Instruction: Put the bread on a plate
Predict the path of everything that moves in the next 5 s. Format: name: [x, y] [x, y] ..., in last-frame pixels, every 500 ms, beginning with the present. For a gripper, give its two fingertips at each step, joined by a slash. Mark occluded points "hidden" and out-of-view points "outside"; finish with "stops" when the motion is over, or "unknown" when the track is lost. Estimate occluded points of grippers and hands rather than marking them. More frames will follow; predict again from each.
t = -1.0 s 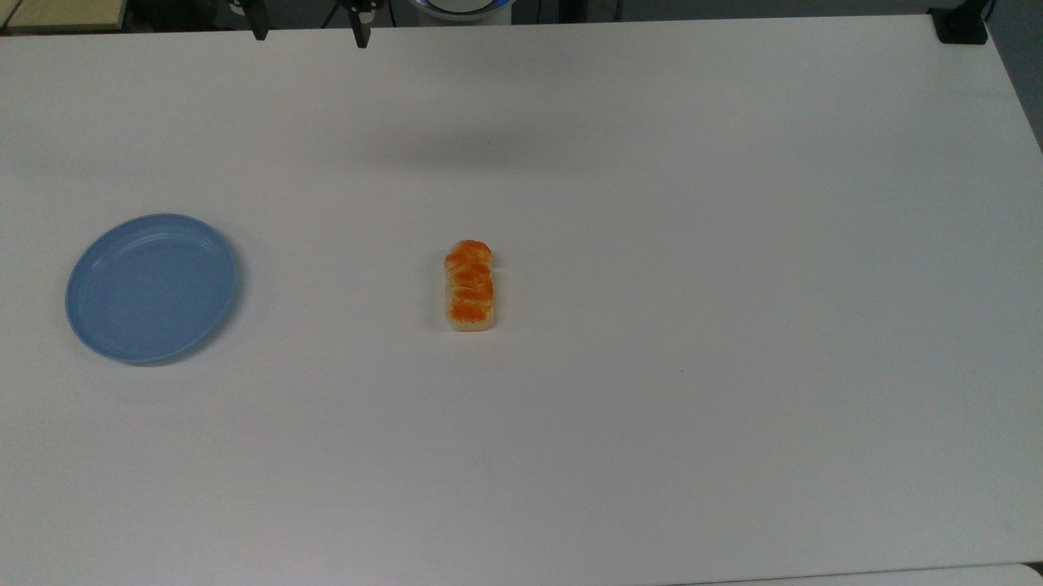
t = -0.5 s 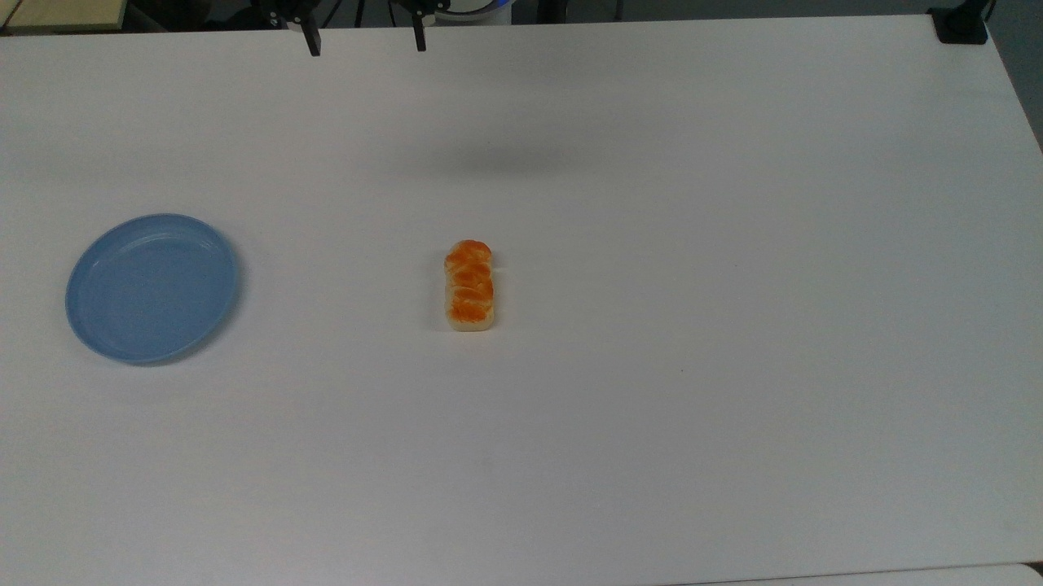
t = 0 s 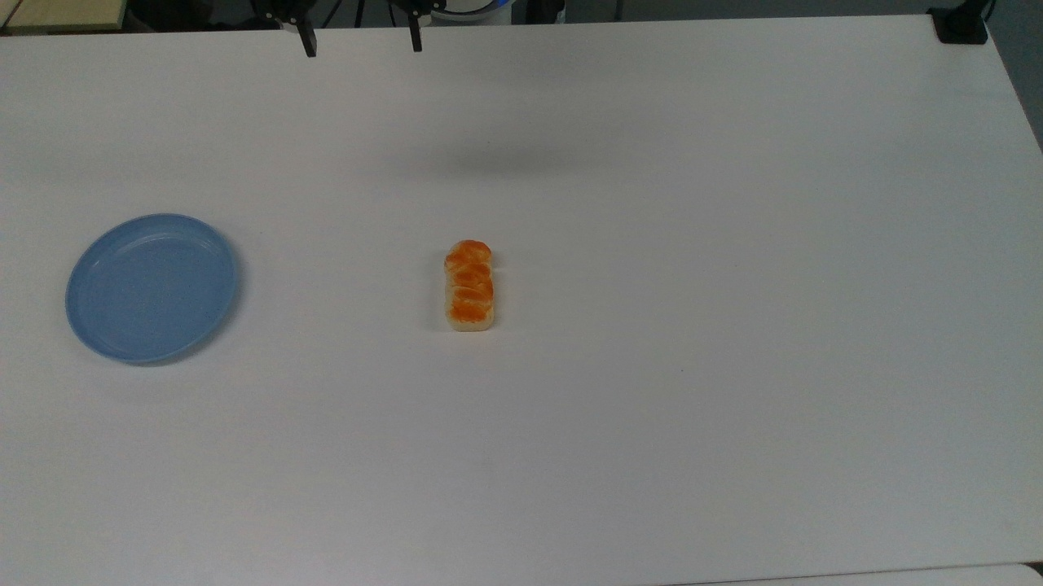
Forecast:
orange-topped bread loaf: [469, 286] [469, 286] [469, 286] [469, 286] [469, 286] [469, 286] [469, 286] [469, 286] [471, 286] [449, 284] [354, 247]
black two-finger gripper: [311, 57]/[417, 50] [315, 59]/[419, 52] [318, 62]/[424, 55] [362, 151]/[457, 148] [381, 207]/[469, 210] [410, 252]/[492, 250] [432, 264]/[510, 263] [437, 270]/[513, 269] [443, 274]/[501, 275] [435, 266]/[468, 272] [345, 227]/[381, 240]

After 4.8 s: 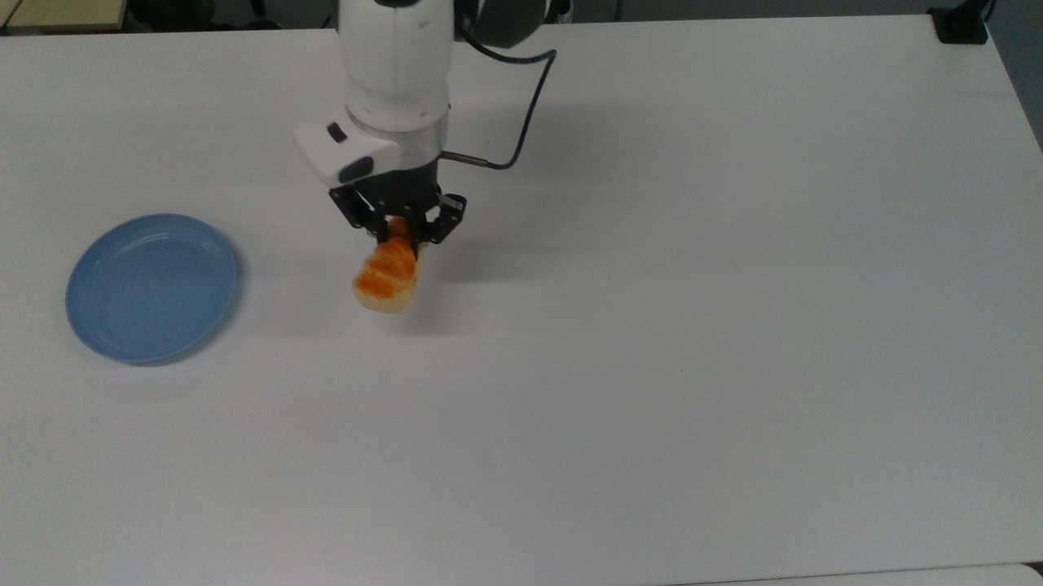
orange-topped bread loaf: [391, 265] [271, 207] [168, 227] [158, 265] [160, 288] [156, 297] [172, 290] stops
black two-finger gripper: [381, 247]/[416, 257] [265, 182]/[303, 201] [166, 200]/[200, 222] [154, 237]/[186, 258] [155, 263]/[185, 282] [147, 271]/[183, 293] [128, 254]/[189, 290] [85, 159]/[164, 194] [206, 25]/[308, 41] outside [290, 26]/[394, 21]

